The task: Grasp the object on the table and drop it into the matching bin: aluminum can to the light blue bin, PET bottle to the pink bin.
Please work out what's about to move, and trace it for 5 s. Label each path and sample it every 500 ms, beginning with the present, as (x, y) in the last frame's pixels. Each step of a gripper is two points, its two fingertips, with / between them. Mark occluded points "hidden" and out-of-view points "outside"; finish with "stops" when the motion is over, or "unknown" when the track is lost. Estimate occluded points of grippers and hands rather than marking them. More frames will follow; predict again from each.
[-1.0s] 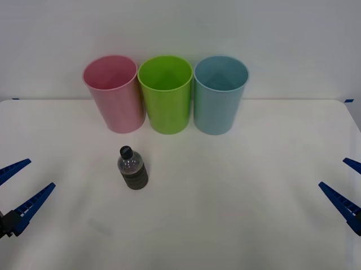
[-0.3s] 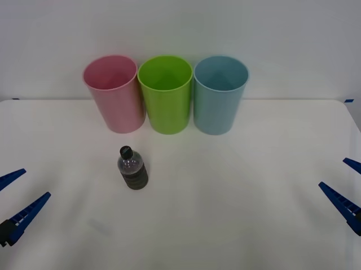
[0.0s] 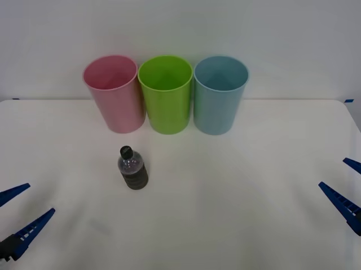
plastic bottle with black cap: (133, 169) (133, 169) (133, 169) (133, 169) (133, 169) (133, 169) (132, 169) (131, 167) (116, 153) (100, 140) (76, 114)
robot's left gripper: (53, 210)/(29, 187) (87, 203)/(63, 181) (107, 194)/(83, 174) (121, 186)/(97, 168) (136, 180)/(111, 162) (149, 174)/(123, 157) (152, 173)/(127, 156) (145, 168)/(133, 160) (138, 163)/(132, 159) (123, 145)/(117, 141) (92, 107)/(85, 105)

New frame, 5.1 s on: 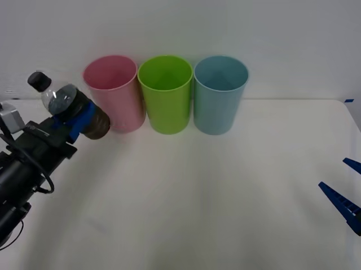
plastic bottle with black cap: (72, 107) (56, 63) (62, 37) (79, 26) (86, 24) (106, 60) (120, 91) (122, 97) stops
robot's left gripper: (88, 100)/(82, 98) (71, 55)/(64, 55) (75, 30)/(67, 30) (92, 22)/(84, 21) (99, 21)/(91, 20) (108, 23)/(82, 19) (114, 29)/(80, 23) (101, 48)/(69, 43) (78, 81)/(49, 72) (62, 129)/(36, 113) (50, 168)/(26, 145)

